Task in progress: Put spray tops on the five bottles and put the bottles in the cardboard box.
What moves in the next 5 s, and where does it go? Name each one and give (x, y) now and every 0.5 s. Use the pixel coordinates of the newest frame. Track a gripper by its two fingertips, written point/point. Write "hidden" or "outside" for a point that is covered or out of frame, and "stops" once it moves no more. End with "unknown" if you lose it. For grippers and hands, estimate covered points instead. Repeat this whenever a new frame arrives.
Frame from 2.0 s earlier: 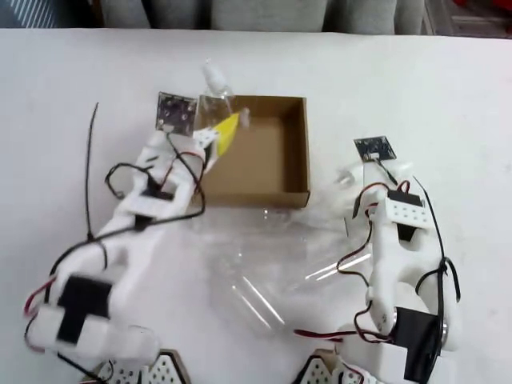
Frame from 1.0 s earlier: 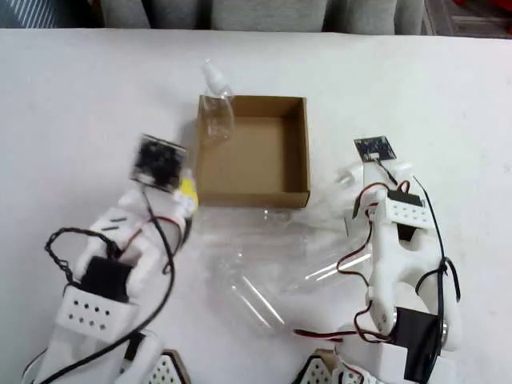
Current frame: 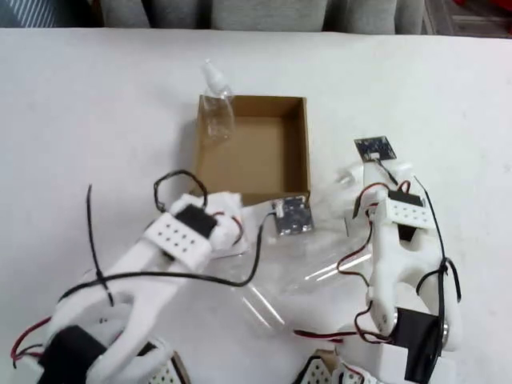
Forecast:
clear plastic bottle: (266, 249) (267, 254) (268, 259) (270, 259) (274, 265) (277, 269) (277, 270) (276, 267) (277, 273) (270, 263) (263, 252)
clear plastic bottle: (253, 296) (254, 302) (254, 308) (254, 308) (248, 319) (244, 326) (244, 326) (244, 326) (243, 329) (249, 316) (254, 304)
left gripper: (238, 220)/(240, 246) (241, 217)/(244, 245) (243, 214)/(247, 244) (245, 208)/(249, 237) (237, 223)/(240, 255) (235, 226)/(238, 262) (243, 214)/(245, 258) (245, 212)/(246, 256) (244, 225)/(243, 266) (216, 228)/(227, 266) (166, 223)/(194, 253)

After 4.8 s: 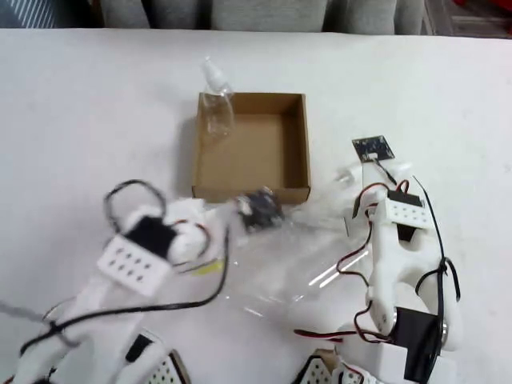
clear plastic bottle: (204, 244) (136, 226) (122, 220) (124, 219) (126, 219) (127, 220) (127, 221) (129, 215) (132, 212) (145, 219) (168, 230)
white spray top with tube: (379, 179) (379, 179) (376, 181) (374, 185) (373, 186) (373, 188) (373, 194) hidden hidden (249, 124) (242, 127)
white spray top with tube: (357, 207) (357, 207) (357, 207) (357, 207) (357, 207) (357, 209) (357, 221) hidden hidden hidden hidden
left gripper: (196, 228)/(216, 265) (122, 214)/(161, 236) (106, 206)/(148, 214) (109, 205)/(150, 211) (111, 205)/(152, 211) (112, 206)/(153, 214) (112, 206)/(153, 214) (113, 203)/(154, 209) (114, 200)/(155, 203) (130, 201)/(170, 209) (158, 205)/(196, 225)
right gripper: (370, 214)/(381, 213) (374, 213)/(390, 214) (408, 184)/(428, 195) (396, 178)/(417, 193) (389, 179)/(409, 194) (390, 182)/(402, 192) (387, 189)/(398, 196) (360, 171)/(373, 174) (306, 132)/(325, 131) (245, 98)/(271, 94) (238, 105)/(266, 103)

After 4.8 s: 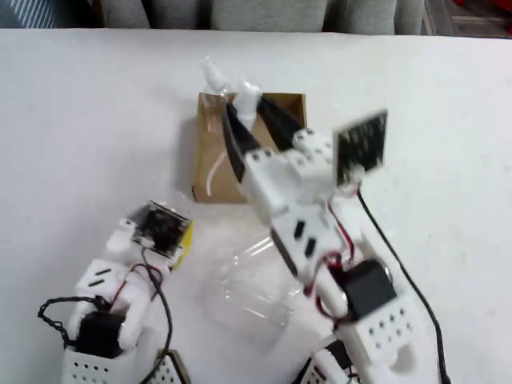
clear plastic bottle: (166, 229) (171, 231) (174, 228) (174, 226) (174, 226) (174, 226) (174, 223) (172, 217) (171, 212) (160, 189) (162, 162)
white spray top with tube: (236, 124) (250, 131) (255, 136) (250, 139) (239, 143) (224, 154) (211, 163) (200, 168) (189, 172) (157, 150) (144, 115)
left gripper: (154, 203)/(193, 221) (162, 208)/(200, 232) (164, 207)/(203, 227) (162, 205)/(202, 222) (162, 205)/(202, 222) (162, 205)/(203, 222) (161, 202)/(202, 217) (159, 197)/(200, 211) (158, 192)/(198, 204) (140, 170)/(184, 173) (138, 136)/(182, 133)
right gripper: (229, 103)/(258, 97) (251, 109)/(278, 111) (259, 113)/(285, 119) (254, 115)/(278, 122) (241, 119)/(264, 125) (224, 130)/(248, 135) (223, 140)/(244, 143) (233, 145)/(248, 147) (243, 151)/(252, 151) (240, 168)/(247, 168) (222, 187)/(229, 186)

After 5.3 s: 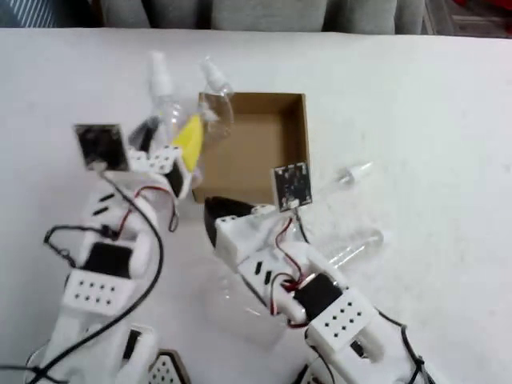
clear plastic bottle: (178, 142) (194, 154) (195, 165) (192, 176) (195, 179) (195, 175) (196, 165) (203, 143) (213, 135) (215, 136) (216, 138)
white spray top with tube: (165, 90) (185, 100) (184, 116) (177, 133) (174, 143) (171, 144) (176, 133) (191, 107) (205, 98) (209, 102) (210, 107)
left gripper: (156, 117)/(198, 114) (175, 129)/(218, 128) (174, 139)/(220, 140) (168, 148)/(217, 151) (166, 153)/(218, 155) (163, 154)/(215, 153) (170, 145)/(216, 146) (184, 120)/(226, 122) (194, 112)/(235, 115) (197, 113)/(237, 117) (198, 115)/(238, 118)
right gripper: (206, 198)/(214, 197) (193, 209)/(202, 203) (191, 212)/(201, 206) (192, 214)/(201, 207) (196, 212)/(205, 205) (203, 209)/(211, 204) (231, 208)/(239, 205) (266, 200)/(273, 197) (273, 198)/(280, 195) stops

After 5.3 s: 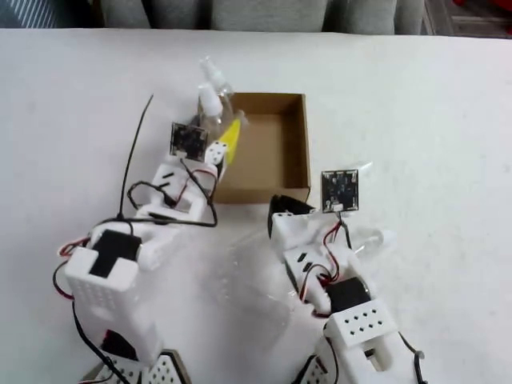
left gripper: (198, 116)/(239, 119) (200, 116)/(239, 119) (201, 116)/(240, 120) (199, 117)/(250, 127) (197, 119)/(259, 140) (188, 131)/(256, 154) (173, 148)/(248, 171) (156, 171)/(228, 189) (144, 188)/(178, 192) (102, 189)/(121, 191) (97, 187)/(116, 185)
right gripper: (273, 198)/(280, 195) (273, 198)/(280, 195) (273, 198)/(280, 195) (273, 198)/(280, 195) (273, 198)/(280, 195) (273, 198)/(280, 195) (273, 198)/(280, 196) (274, 201)/(281, 198) (275, 204)/(282, 202) (275, 217)/(282, 214) (263, 263)/(270, 254)

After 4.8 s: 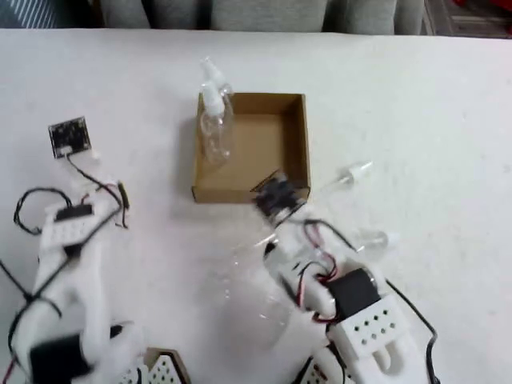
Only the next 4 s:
clear plastic bottle: (262, 249) (262, 249) (262, 248) (262, 243) (262, 241) (264, 240) (277, 237) (285, 235) (286, 235)
clear plastic bottle: (252, 308) (252, 308) hidden hidden hidden hidden hidden (228, 240) (227, 243)
white spray top with tube: (358, 238) (358, 238) (359, 237) (360, 236) (363, 231) (364, 230) stops
left gripper: (98, 186)/(118, 184) (95, 188)/(112, 186) (94, 189)/(110, 187) (94, 189)/(110, 187) (94, 189)/(110, 187) (94, 189)/(110, 187) (97, 188)/(114, 186) (122, 191)/(142, 191) (163, 202)/(197, 212)
right gripper: (267, 248)/(273, 242) (258, 285)/(265, 272) (248, 306)/(262, 276) (249, 318)/(264, 276) (247, 319)/(261, 276) (241, 299)/(262, 268) (237, 288)/(262, 263) (230, 267)/(257, 247) (225, 265)/(257, 246)

